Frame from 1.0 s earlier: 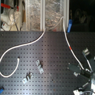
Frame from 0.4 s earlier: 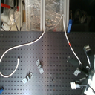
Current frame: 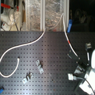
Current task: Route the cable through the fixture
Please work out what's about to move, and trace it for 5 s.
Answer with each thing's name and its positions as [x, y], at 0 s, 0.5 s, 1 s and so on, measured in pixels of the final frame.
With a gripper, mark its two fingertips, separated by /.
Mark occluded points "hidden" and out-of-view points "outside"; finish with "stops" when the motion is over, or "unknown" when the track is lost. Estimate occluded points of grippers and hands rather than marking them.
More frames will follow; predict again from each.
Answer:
robot's right gripper: [82, 68]/[82, 67] [80, 67]/[80, 66] [79, 68]/[80, 67] [78, 67]/[79, 67] [77, 65]/[78, 65] [75, 63]/[76, 64] [73, 65]/[74, 65] [75, 65]/[76, 65] [76, 64]/[76, 64] [76, 63]/[77, 63] [76, 63]/[76, 63]

